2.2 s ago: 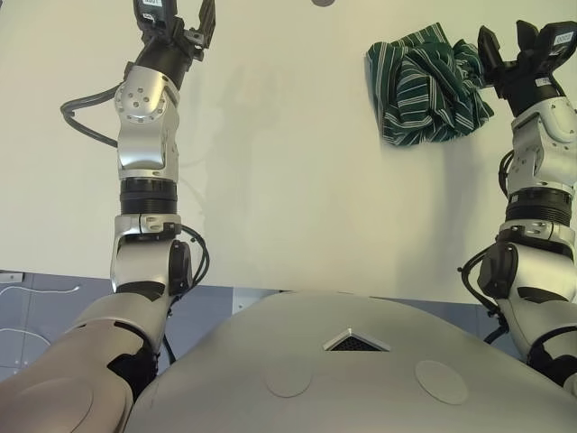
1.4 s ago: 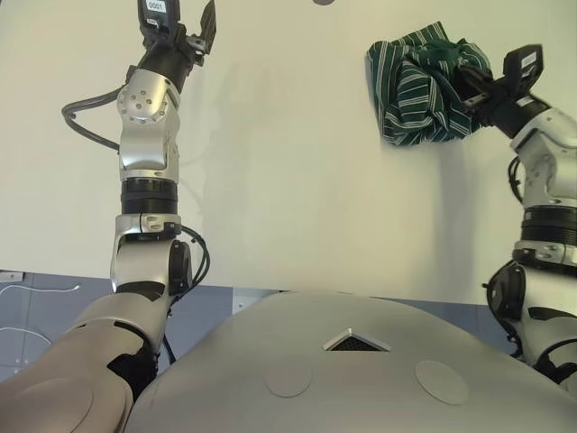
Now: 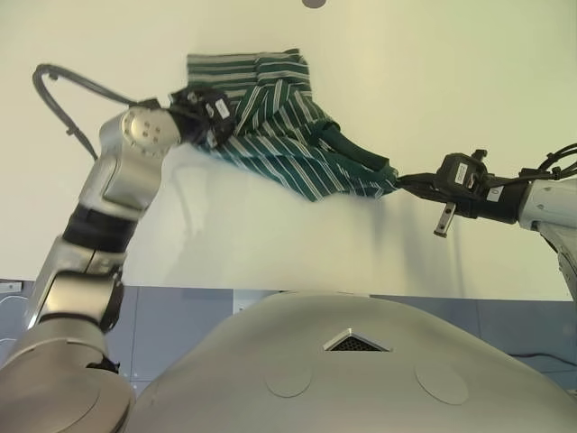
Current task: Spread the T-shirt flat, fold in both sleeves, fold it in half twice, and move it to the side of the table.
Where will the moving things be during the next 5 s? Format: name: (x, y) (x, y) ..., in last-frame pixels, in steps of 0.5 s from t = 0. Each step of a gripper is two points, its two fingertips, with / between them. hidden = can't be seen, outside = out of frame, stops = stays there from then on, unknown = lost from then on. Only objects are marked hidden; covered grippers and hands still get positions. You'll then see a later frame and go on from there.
green striped T-shirt: (281, 127) (273, 167) (276, 163) (289, 144) (293, 134) (296, 124) (300, 116) (306, 119) (312, 123) (322, 143) (315, 152)
left gripper: (225, 135)/(227, 141) (254, 55)/(270, 93) (270, 115)/(272, 119) (266, 58)/(267, 63) outside outside outside outside (250, 180)/(252, 199) (256, 210)/(255, 231) (245, 192)/(246, 209)
right gripper: (395, 184)/(396, 180) (420, 155)/(421, 151) (412, 142)/(413, 138) (421, 102)/(423, 97) outside outside outside outside (427, 209)/(426, 191) (408, 204)/(406, 184) (391, 158)/(395, 141)

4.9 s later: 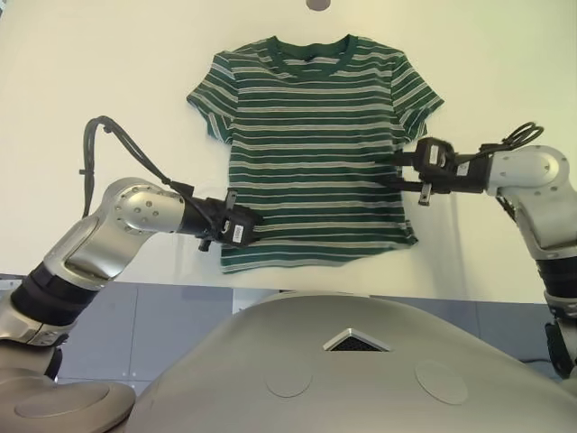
green striped T-shirt: (316, 151) (312, 159) (312, 159) (314, 160) (314, 162) (312, 163) (313, 164) (311, 165) (313, 166) stops
left gripper: (264, 217)/(262, 238) (168, 89)/(183, 92) (190, 105)/(198, 106) (234, 96)/(240, 99) (247, 112)/(254, 131) (222, 139)/(230, 183) (174, 135)/(187, 185) (202, 97)/(230, 130) (212, 145)/(225, 178) (221, 192)/(221, 226) (231, 239)/(216, 274)
right gripper: (373, 180)/(374, 160) (461, 73)/(477, 68) (446, 81)/(462, 78) (433, 107)/(440, 101) (412, 104)/(420, 93) (381, 84)/(398, 69) (421, 233)/(419, 203) (397, 211)/(398, 180) (406, 218)/(405, 190) (416, 225)/(413, 200) (426, 232)/(421, 209)

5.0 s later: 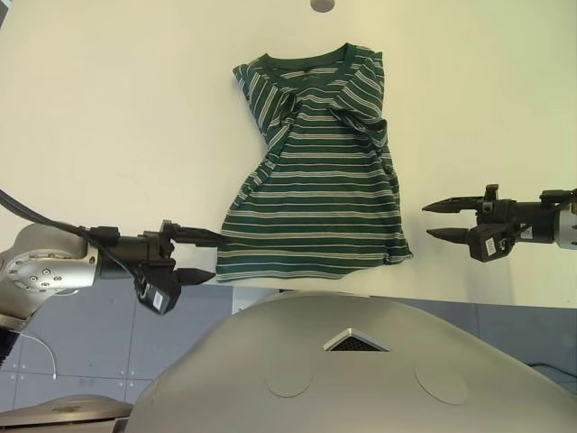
green striped T-shirt: (316, 167) (316, 167) (316, 167) (316, 157) (322, 114) (326, 91) (322, 99) (316, 115) (314, 121) (355, 108) (364, 122)
left gripper: (231, 239)/(216, 274) (231, 245)/(221, 268) (231, 257)/(228, 266) (234, 225)/(233, 231) (230, 121)/(233, 128) (224, 47)/(234, 55) (251, 60)/(262, 89) (274, 86)/(290, 141) (185, 0)/(246, 52) (241, 55)/(266, 120) (256, 134)/(252, 190)
right gripper: (426, 232)/(421, 209) (407, 239)/(405, 222) (386, 248)/(387, 238) (391, 219)/(392, 212) (408, 97)/(411, 89) (385, 30)/(396, 17) (355, 40)/(371, 23) (352, 95)/(363, 80) (361, 169)/(368, 146) (394, 75)/(406, 42) (325, 146)/(337, 120)

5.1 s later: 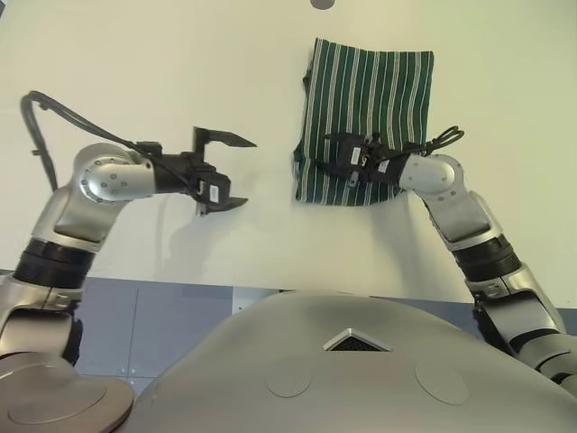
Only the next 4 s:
green striped T-shirt: (364, 124) (363, 124) (363, 125) (359, 138) (352, 161) (352, 151) (352, 145) (378, 138) (546, 110)
left gripper: (257, 145)/(249, 199) (304, 152)/(293, 192) (316, 161)/(306, 179) (303, 158)/(300, 164) (286, 137)/(286, 152) (310, 119)/(315, 149) (301, 81)/(319, 129) (258, 30)/(295, 89) (189, 0)/(247, 18)
right gripper: (313, 161)/(324, 136) (371, 158)/(379, 130) (416, 193)/(417, 176) (415, 185)/(415, 178) (421, 181)/(424, 170) (393, 162)/(403, 140) (364, 150)/(374, 126) (362, 138)/(370, 120) (528, 79)/(550, 75)

